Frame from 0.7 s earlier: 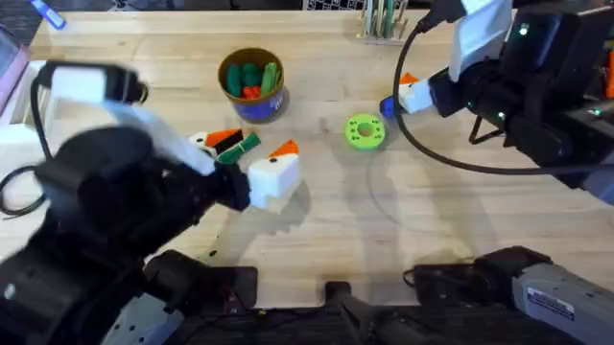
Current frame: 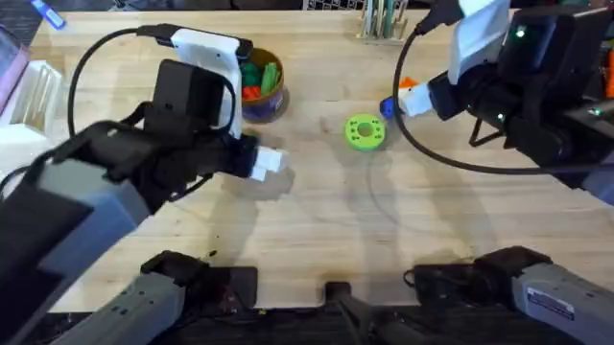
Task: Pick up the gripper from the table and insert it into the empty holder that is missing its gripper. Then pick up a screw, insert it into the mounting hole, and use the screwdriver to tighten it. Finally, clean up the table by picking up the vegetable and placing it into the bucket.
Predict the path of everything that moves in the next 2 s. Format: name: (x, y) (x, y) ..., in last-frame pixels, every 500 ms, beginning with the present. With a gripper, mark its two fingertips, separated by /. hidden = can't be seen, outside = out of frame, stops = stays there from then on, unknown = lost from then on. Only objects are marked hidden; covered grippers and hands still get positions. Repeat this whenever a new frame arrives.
dark green toy vegetable bundle: hidden (238, 149) (242, 117) (247, 85) (240, 78)
left gripper: (230, 133)/(273, 156) (233, 144)/(248, 156) (236, 113)/(250, 123) (239, 81)/(252, 90) (233, 71)/(248, 79)

